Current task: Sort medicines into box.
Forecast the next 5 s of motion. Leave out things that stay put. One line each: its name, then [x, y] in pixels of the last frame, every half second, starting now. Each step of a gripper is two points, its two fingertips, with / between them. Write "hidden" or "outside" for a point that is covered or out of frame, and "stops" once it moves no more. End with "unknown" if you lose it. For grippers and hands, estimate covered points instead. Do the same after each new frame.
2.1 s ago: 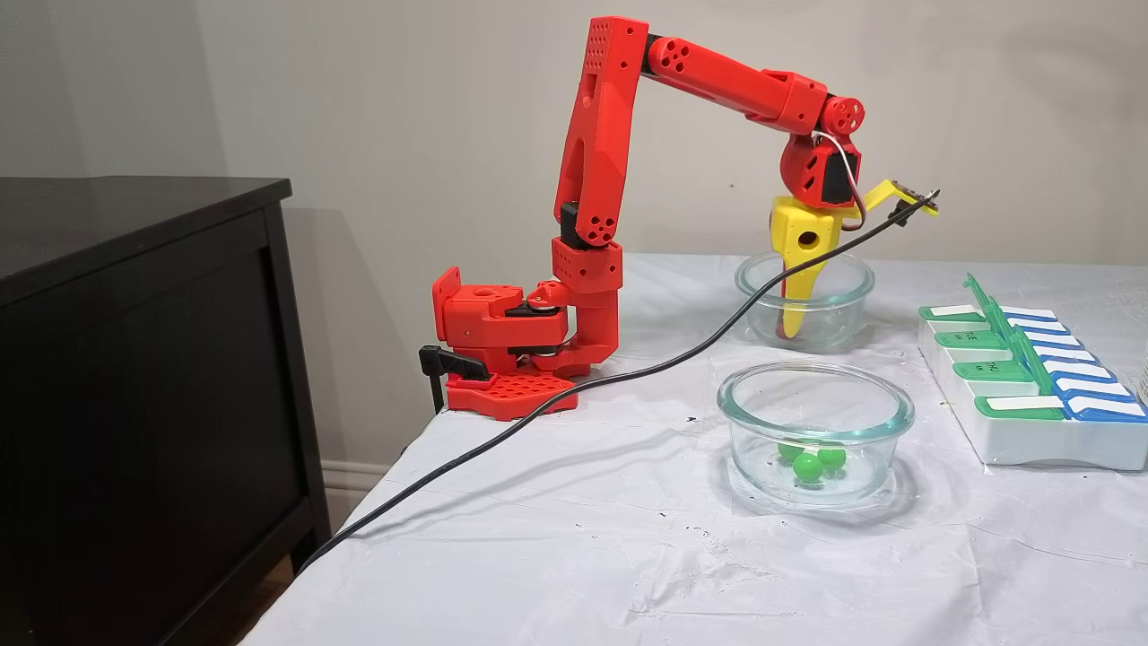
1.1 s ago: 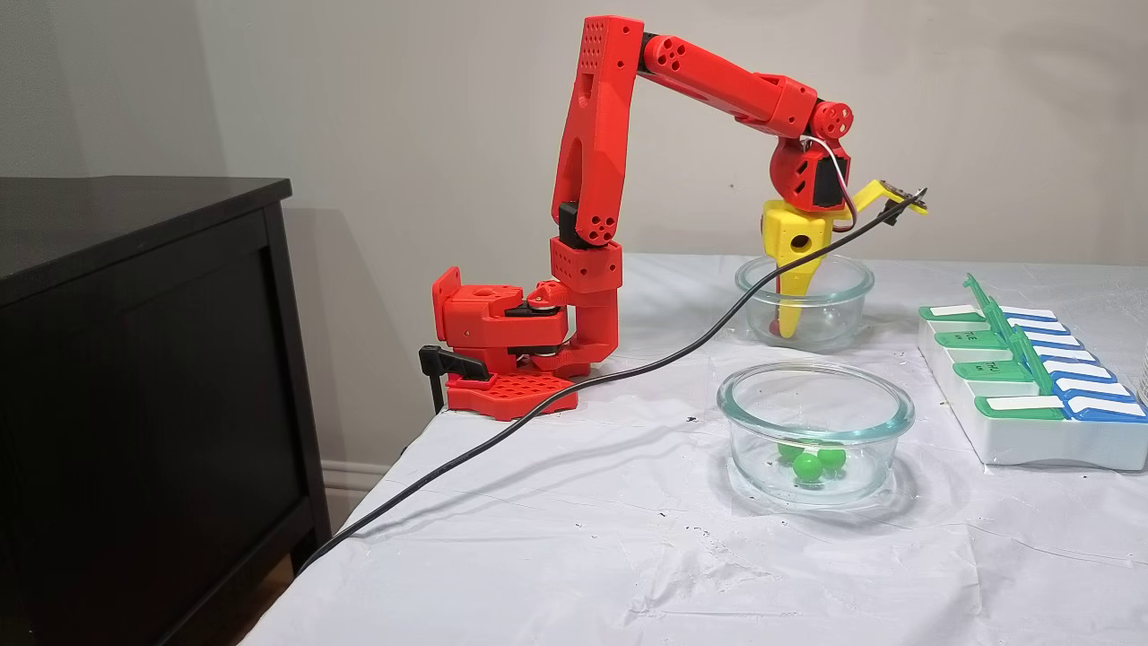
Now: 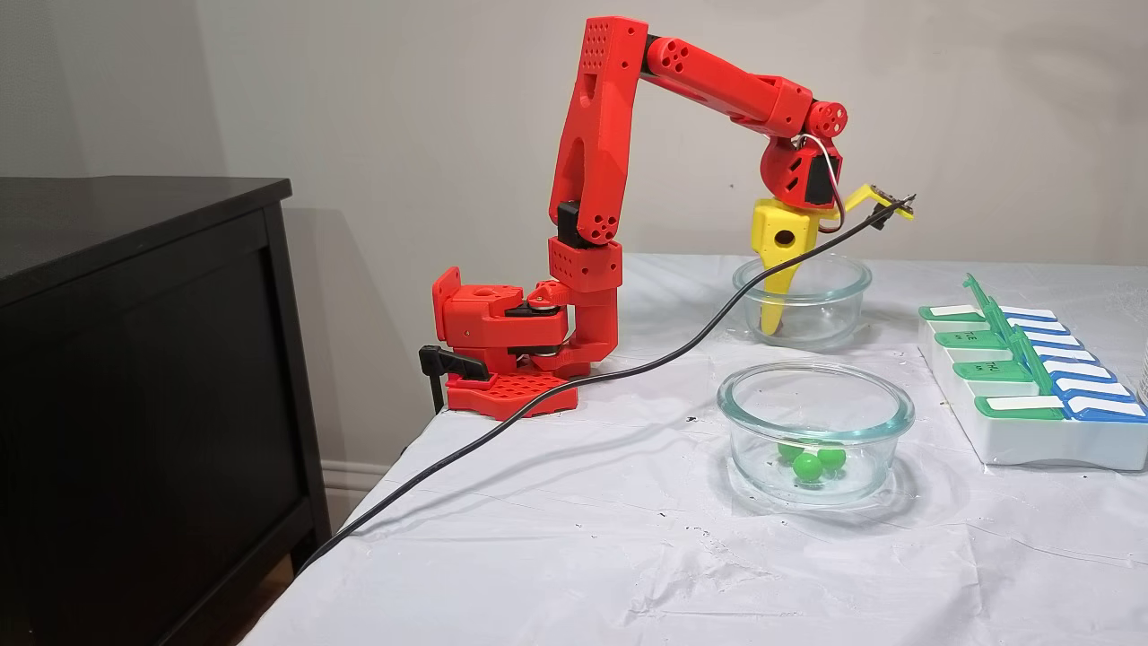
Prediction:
red ball: [770, 323] [770, 323] [809, 282] [884, 244] [936, 276] [953, 320] [976, 350] [995, 372] hidden hidden hidden
yellow and red gripper: [768, 334]/[773, 318] [768, 334]/[773, 319] [805, 295]/[818, 281] [876, 260]/[900, 244] [925, 294]/[955, 275] [941, 337]/[974, 320] [963, 367]/[997, 352] [981, 388]/[1017, 374] [968, 381]/[998, 372] [935, 357]/[952, 352] [812, 350]/[832, 347]

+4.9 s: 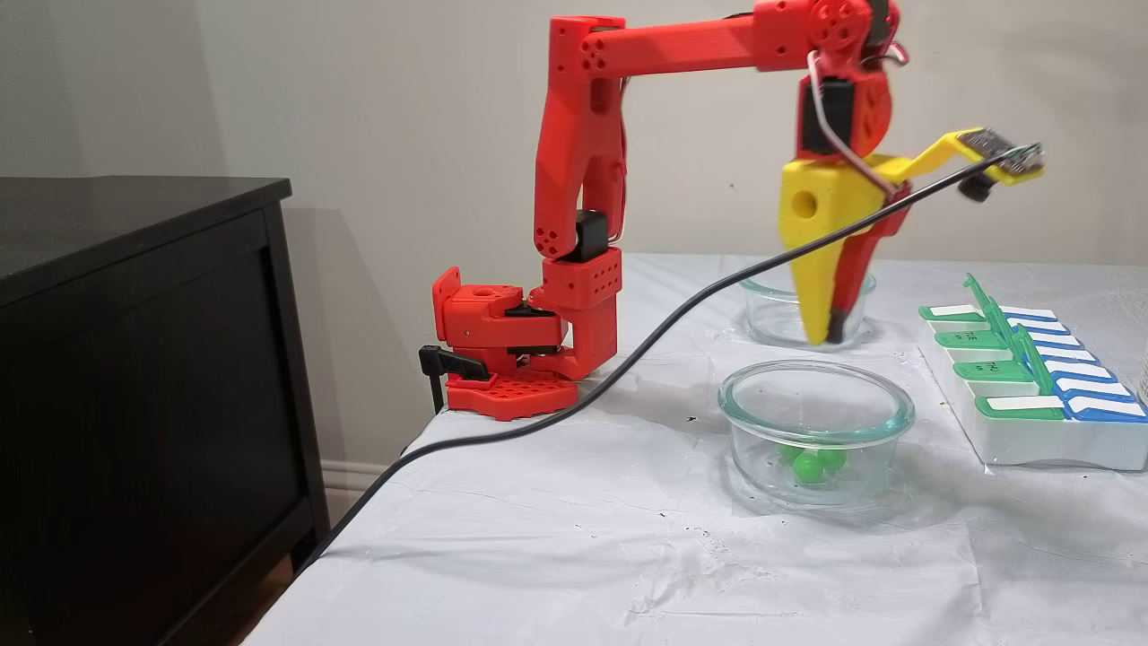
green ball: [791, 449] [791, 449] [791, 449] [791, 449] [791, 449] [791, 449] [791, 449] [792, 448] [812, 421] [879, 325] [934, 281]
yellow and red gripper: [816, 343]/[834, 341] [786, 397]/[818, 388] [776, 418]/[811, 408] [769, 434]/[804, 423] [767, 445]/[802, 434] [766, 455]/[800, 442] [770, 460]/[801, 446] [777, 462]/[806, 448] [799, 435]/[827, 421] [865, 344]/[897, 330] [925, 299]/[954, 280]

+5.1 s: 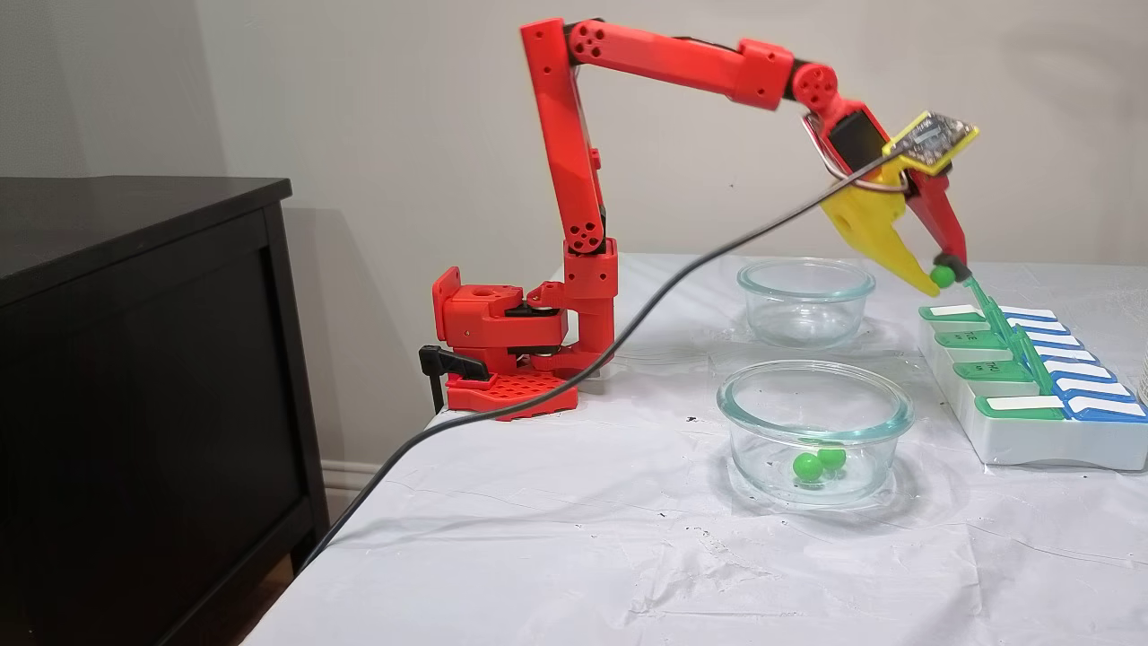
yellow and red gripper: [933, 294]/[961, 275] [931, 306]/[958, 287] [931, 315]/[957, 294] [940, 310]/[971, 283] [940, 307]/[974, 276] [902, 305]/[928, 285] [864, 304]/[883, 294] [840, 332]/[857, 327] [827, 379]/[844, 377] [826, 418]/[847, 416] [821, 434]/[856, 429]

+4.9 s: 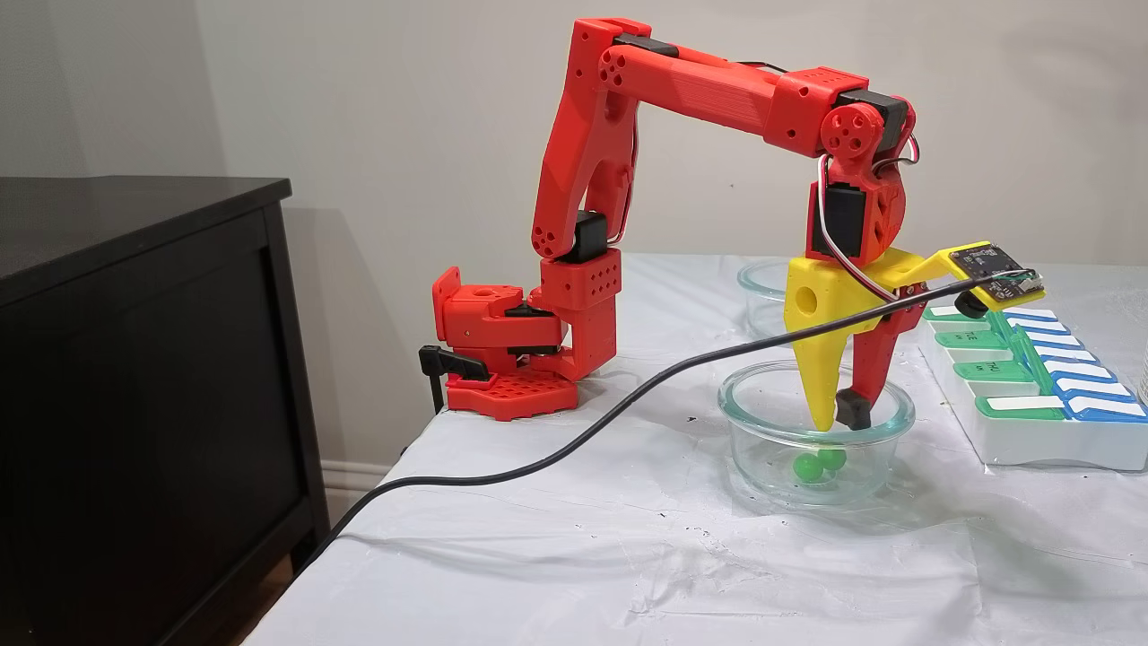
green ball: [830, 458] [830, 458] [830, 458] [830, 458] [830, 458] [830, 458] [830, 458] [830, 457] [827, 450] [841, 399] [909, 285]
yellow and red gripper: [823, 431]/[857, 427] [813, 445]/[848, 436] [811, 449]/[847, 440] [811, 454]/[848, 446] [812, 459]/[849, 453] [817, 463]/[853, 457] [822, 467]/[856, 460] [814, 467]/[849, 461] [814, 460]/[845, 455] [825, 410]/[859, 401] [895, 298]/[928, 282]

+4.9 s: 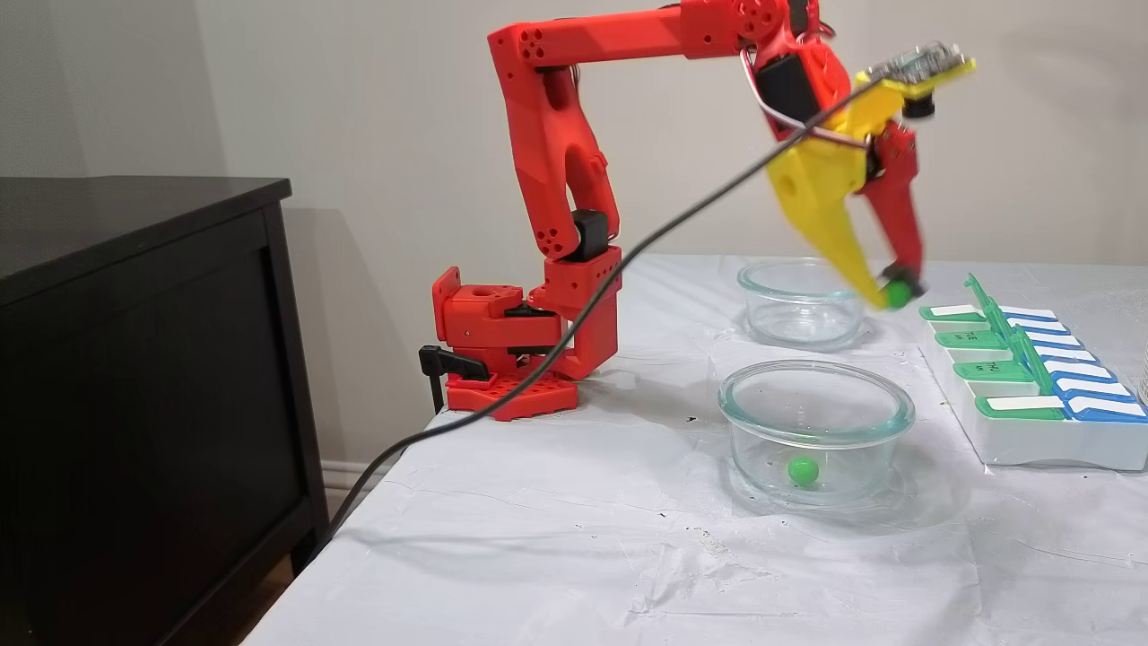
green ball: [895, 293] [965, 255] [958, 309] [974, 309] [963, 321] [956, 328] [965, 344] [979, 345] [999, 334] hidden hidden
yellow and red gripper: [881, 305]/[915, 291] [954, 271]/[983, 248] [945, 323]/[974, 305] [961, 323]/[990, 303] [952, 336]/[979, 316] [944, 343]/[974, 325] [955, 358]/[982, 340] [963, 361]/[997, 339] [962, 360]/[1012, 326] [956, 355]/[985, 332] [892, 328]/[909, 321]

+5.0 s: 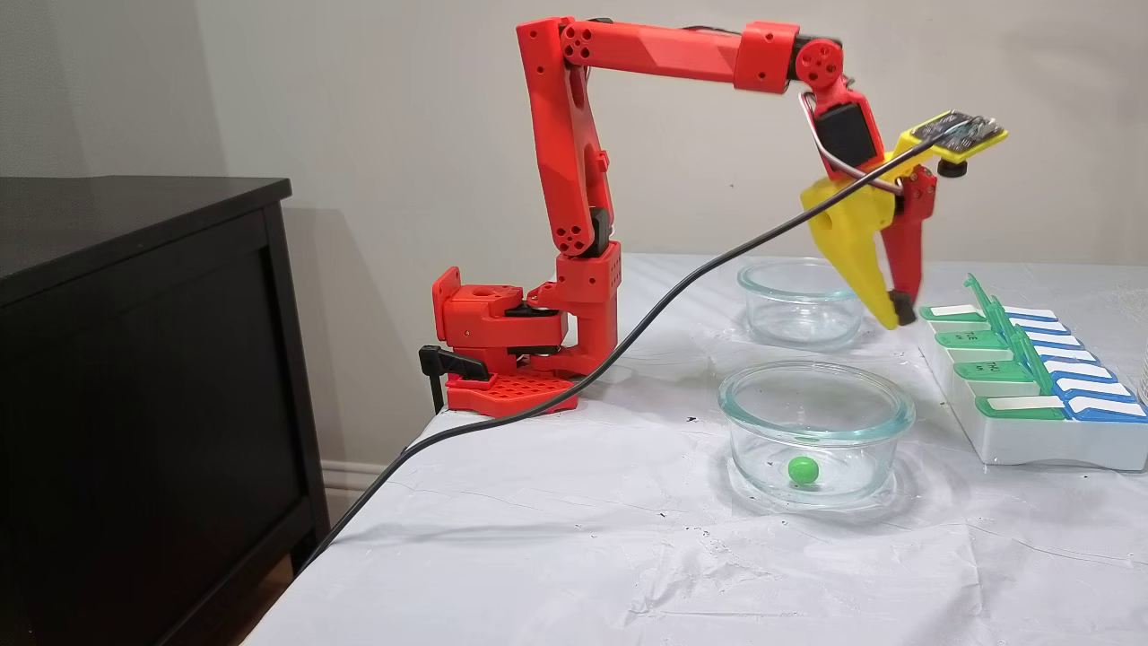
yellow and red gripper: [892, 328]/[909, 321] [830, 327]/[848, 321] [787, 398]/[807, 395] [787, 420]/[815, 413] [786, 443]/[824, 431] [788, 461]/[830, 446] [788, 464]/[829, 453] [780, 471]/[824, 460] [784, 473]/[829, 462] [790, 475]/[835, 463] [792, 482]/[835, 468]

